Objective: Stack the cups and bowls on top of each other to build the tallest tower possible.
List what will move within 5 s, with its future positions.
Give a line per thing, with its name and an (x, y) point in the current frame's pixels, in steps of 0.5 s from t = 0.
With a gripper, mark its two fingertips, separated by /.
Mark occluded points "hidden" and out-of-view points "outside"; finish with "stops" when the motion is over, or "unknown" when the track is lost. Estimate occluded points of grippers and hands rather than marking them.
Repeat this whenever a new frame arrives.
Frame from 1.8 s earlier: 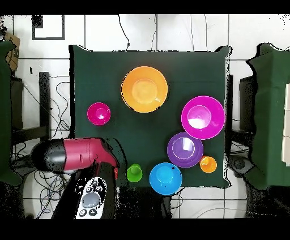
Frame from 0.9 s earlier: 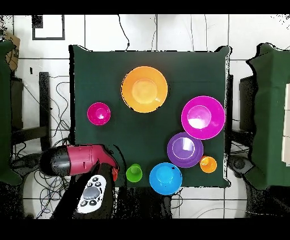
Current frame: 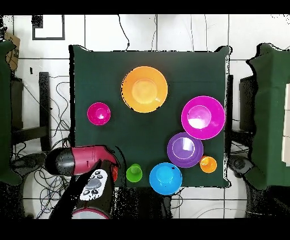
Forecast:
purple cup: hidden hidden (93, 166) (93, 166) (93, 166) (93, 166) (93, 167) (94, 170) (94, 173) (92, 171) (92, 177)
gripper: (90, 152)/(98, 154) (80, 158)/(89, 160) (61, 166)/(71, 167) (61, 173)/(70, 173) (71, 172)/(80, 173) (76, 172)/(85, 172) (82, 173)/(90, 174) (87, 175)/(95, 176) (87, 174)/(95, 175) (77, 173)/(86, 173) (72, 171)/(81, 171)

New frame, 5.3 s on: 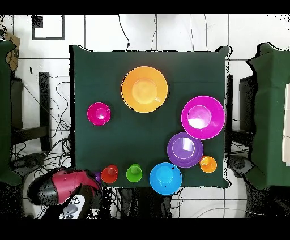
gripper: (76, 166)/(85, 167) (79, 162)/(87, 164) (73, 161)/(82, 162) (86, 152)/(96, 154) (97, 151)/(106, 153) (98, 154)/(107, 156) (104, 153)/(113, 154) (108, 155)/(116, 156) (102, 157)/(111, 157) (100, 157)/(109, 157) (103, 158)/(112, 158)

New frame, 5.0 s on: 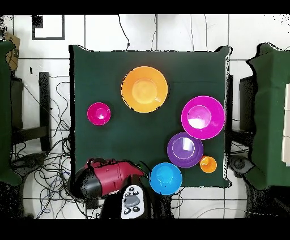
red cup: hidden hidden hidden (109, 174) (110, 174) (112, 174) (117, 174) (116, 169) (112, 164) hidden hidden
gripper: (103, 158)/(112, 158) (103, 162)/(112, 162) (101, 168)/(110, 167) (101, 173)/(109, 173) (104, 175)/(112, 175) (106, 175)/(111, 175) (109, 174)/(112, 174) (108, 168)/(111, 168) (104, 162)/(107, 162) (111, 141)/(114, 142) (117, 116)/(120, 117)

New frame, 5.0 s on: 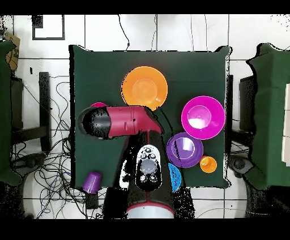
red cup: hidden (124, 112) (131, 100) (138, 92) (143, 91) (145, 90) (143, 90) (142, 90) (141, 91) stops
gripper: (118, 114)/(121, 114) (119, 105)/(121, 106) (123, 93)/(126, 94) (131, 85)/(133, 86) (135, 85)/(137, 86) (138, 85)/(141, 86) (135, 84)/(138, 85) (133, 84)/(136, 85) (132, 86)/(135, 87) (134, 88)/(136, 89) (135, 88)/(138, 88)

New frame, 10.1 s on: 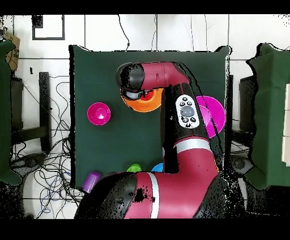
gripper: (137, 88)/(142, 89) (135, 86)/(143, 88) (135, 84)/(144, 87) (137, 77)/(147, 79) (142, 80)/(152, 83) (152, 91)/(163, 94) (158, 98)/(168, 101) (154, 113)/(164, 116) (155, 117)/(164, 119) (152, 117)/(161, 119) (142, 118)/(151, 119)

